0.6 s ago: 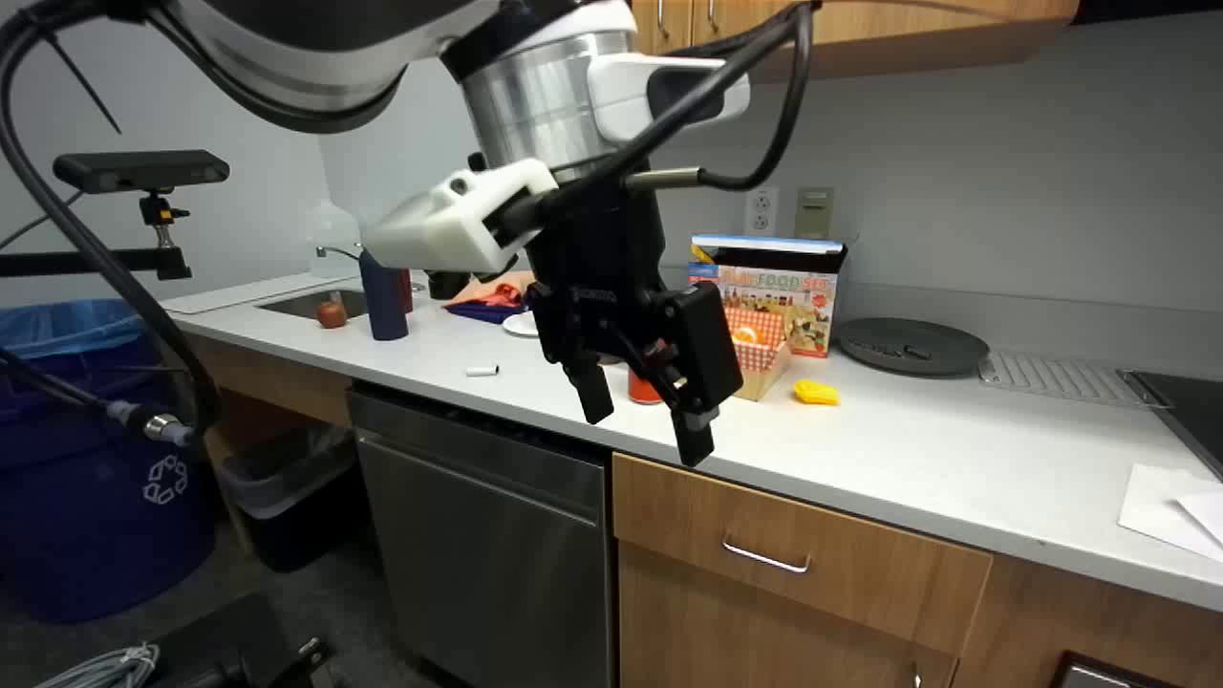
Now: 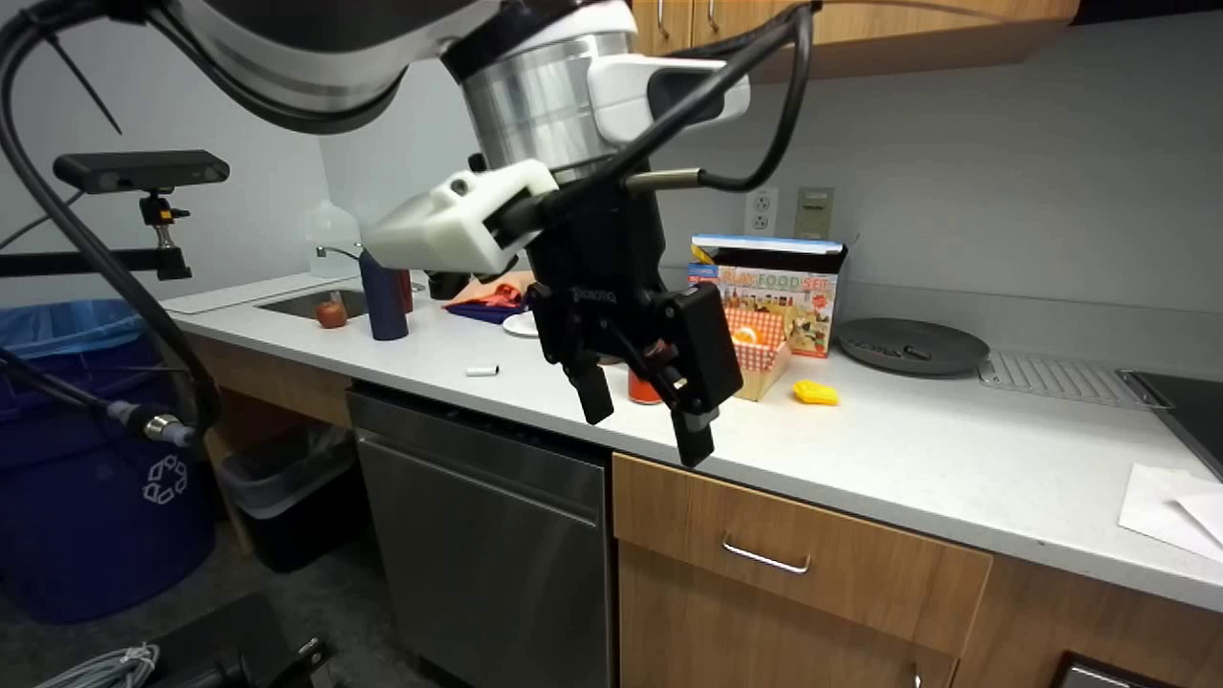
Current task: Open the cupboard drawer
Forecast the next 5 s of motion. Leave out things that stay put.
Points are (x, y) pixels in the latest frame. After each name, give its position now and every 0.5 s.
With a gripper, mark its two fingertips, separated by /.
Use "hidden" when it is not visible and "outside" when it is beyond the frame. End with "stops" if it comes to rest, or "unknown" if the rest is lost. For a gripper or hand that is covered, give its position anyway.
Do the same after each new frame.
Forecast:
gripper: (698, 455)/(607, 420) (730, 340)/(653, 329) (750, 318)/(690, 312) (754, 401)/(696, 376) (716, 538)/(683, 475) (737, 560)/(703, 498) (740, 583)/(712, 515) (746, 627)/(732, 554) (768, 615)/(761, 547) (773, 623)/(770, 555) (787, 657)/(786, 584)

